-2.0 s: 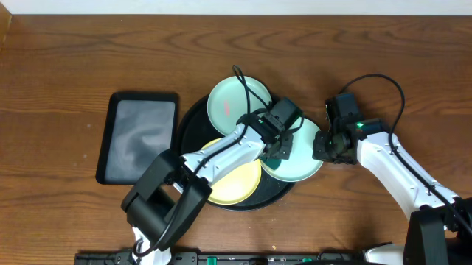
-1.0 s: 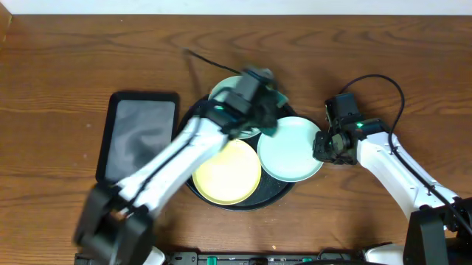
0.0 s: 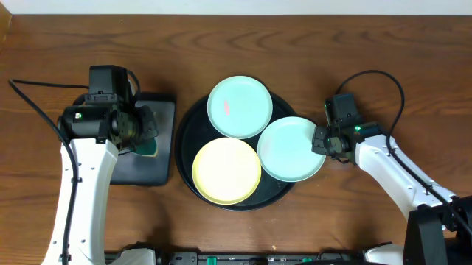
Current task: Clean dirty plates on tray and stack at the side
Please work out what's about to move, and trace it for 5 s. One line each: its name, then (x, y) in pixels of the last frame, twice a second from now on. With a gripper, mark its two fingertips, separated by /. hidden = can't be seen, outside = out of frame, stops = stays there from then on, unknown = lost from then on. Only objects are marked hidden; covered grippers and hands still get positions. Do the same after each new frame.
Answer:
plain mint green plate: (291, 149) (295, 143) (295, 131) (281, 117) (255, 110) (204, 92) (153, 94) (130, 92) (121, 75) (150, 98) (247, 76)
green and yellow sponge: (146, 138) (142, 140) (141, 141) (136, 143) (130, 143) (113, 144) (106, 145) stops
robot's left gripper: (141, 131)/(143, 130) (135, 134)/(137, 133) (134, 135)/(136, 134) (126, 136)/(128, 135) (121, 137)/(123, 136) (104, 141)/(106, 140) (98, 146)/(99, 145) stops
robot's right gripper: (321, 143)/(326, 144) (327, 144)/(327, 144) (329, 132)/(329, 132) (318, 117)/(318, 117) (288, 114)/(288, 114) (233, 79)/(233, 79) (182, 85)/(182, 85) (144, 74)/(144, 74) (151, 65)/(151, 65) (178, 80)/(178, 80) (292, 63)/(292, 63)

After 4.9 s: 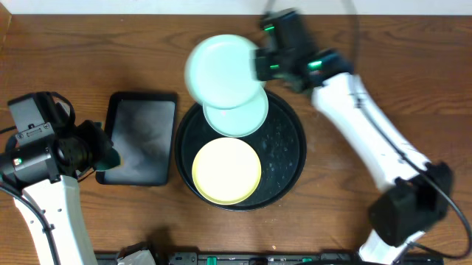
plain mint green plate: (224, 71) (340, 93) (330, 111) stops
yellow plate: (226, 171) (226, 171) (226, 171) (226, 171) (226, 171) (233, 168) (243, 163) (252, 163) (256, 166) stops
green and yellow sponge: (105, 146) (105, 144) (114, 135) (114, 135) (120, 135) (126, 135) (130, 134) (141, 132) (164, 131) (191, 139) (223, 147)
robot's left gripper: (98, 146)/(99, 145) (98, 143)/(99, 142) (109, 135)/(110, 134) (109, 135)/(110, 134) (113, 136)/(114, 135) (125, 134)/(127, 133) (126, 134)/(127, 133) (138, 127)/(140, 127) (162, 128)/(164, 128) (188, 137)/(190, 137) (223, 145)/(225, 145)
robot's right gripper: (261, 60)/(261, 60) (375, 94)/(375, 94) (363, 118)/(365, 119) (335, 109)/(351, 113) (260, 151)/(273, 147) (254, 162)/(262, 159) (260, 158)/(260, 158) (285, 154)/(285, 154) (287, 164)/(287, 164) stops

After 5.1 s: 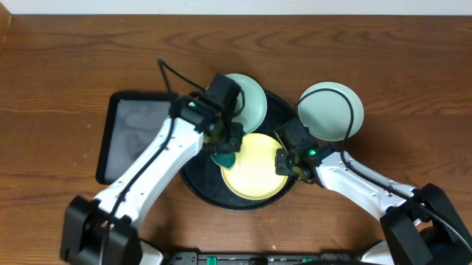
green and yellow sponge: (229, 149) (232, 149) (233, 151) (233, 155) (232, 159) (232, 159) (232, 159) (232, 160) (232, 160) (234, 162) (237, 166)
robot's left gripper: (228, 145)/(230, 145) (231, 142)/(232, 142) (234, 144)/(235, 144) (230, 150)/(232, 150) (230, 151)/(232, 152) (230, 152)/(232, 152) (229, 154)/(231, 154) (231, 152)/(233, 152) (231, 152)/(233, 152) (234, 154)/(236, 154) (228, 158)/(239, 158)

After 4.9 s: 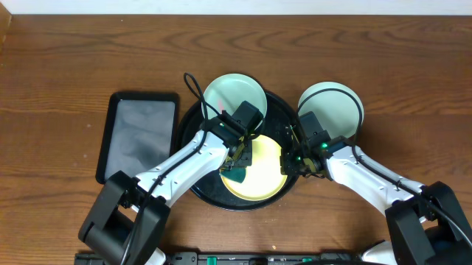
green and yellow sponge: (237, 166) (237, 166) (237, 166) (237, 166) (238, 166) (239, 166) (249, 164) (252, 161) (241, 162) (244, 167) (256, 167)
robot's left gripper: (229, 158)/(238, 158) (229, 158)/(238, 158) (230, 159)/(237, 159) (229, 161)/(237, 161) (233, 161)/(234, 161) (236, 163)/(238, 163) (249, 163)/(251, 163) (250, 154)/(252, 154) (237, 159)/(239, 159) (242, 167)/(244, 167) (255, 172)/(257, 171)

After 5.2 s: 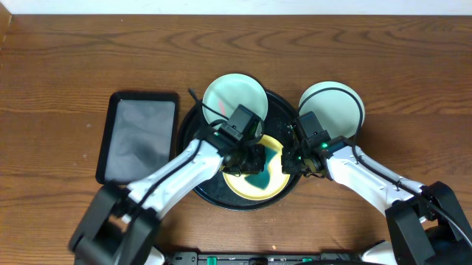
green and yellow sponge: (260, 167) (264, 160) (265, 162) (263, 163) (255, 160) (229, 153) (172, 145) (147, 140) (152, 146) (153, 146) (159, 148)
robot's left gripper: (260, 166)/(262, 166) (262, 158)/(263, 158) (264, 160)/(266, 160) (264, 164)/(266, 164) (255, 162)/(256, 162) (229, 147)/(231, 147) (160, 144)/(162, 143) (140, 136)/(141, 135) (148, 142)/(149, 142) (148, 141)/(150, 141) (155, 143)/(157, 142)

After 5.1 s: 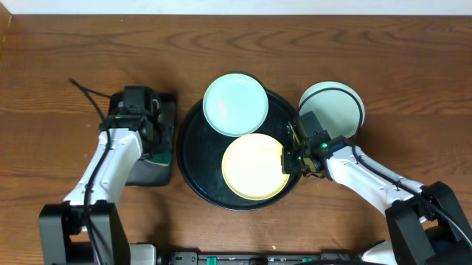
yellow plate: (256, 166) (256, 166) (256, 166) (255, 168) (247, 154) (224, 117) (176, 112) (158, 102) (153, 89) (151, 80) (153, 79)
green and yellow sponge: (160, 148) (161, 148) (160, 138) (147, 153) (138, 161) stops
robot's left gripper: (158, 143)/(160, 143) (160, 146)/(162, 146) (155, 133)/(156, 133) (139, 143)/(141, 143) (122, 159)/(124, 158) stops
robot's right gripper: (287, 163)/(287, 163) (287, 163)/(287, 163) (282, 163)/(289, 163) (284, 166)/(284, 166) (284, 156)/(284, 156) (261, 113)/(261, 113) (209, 103)/(209, 103) (190, 89)/(190, 89) (184, 72)/(184, 72) (183, 67)/(183, 67) (191, 74)/(191, 74)

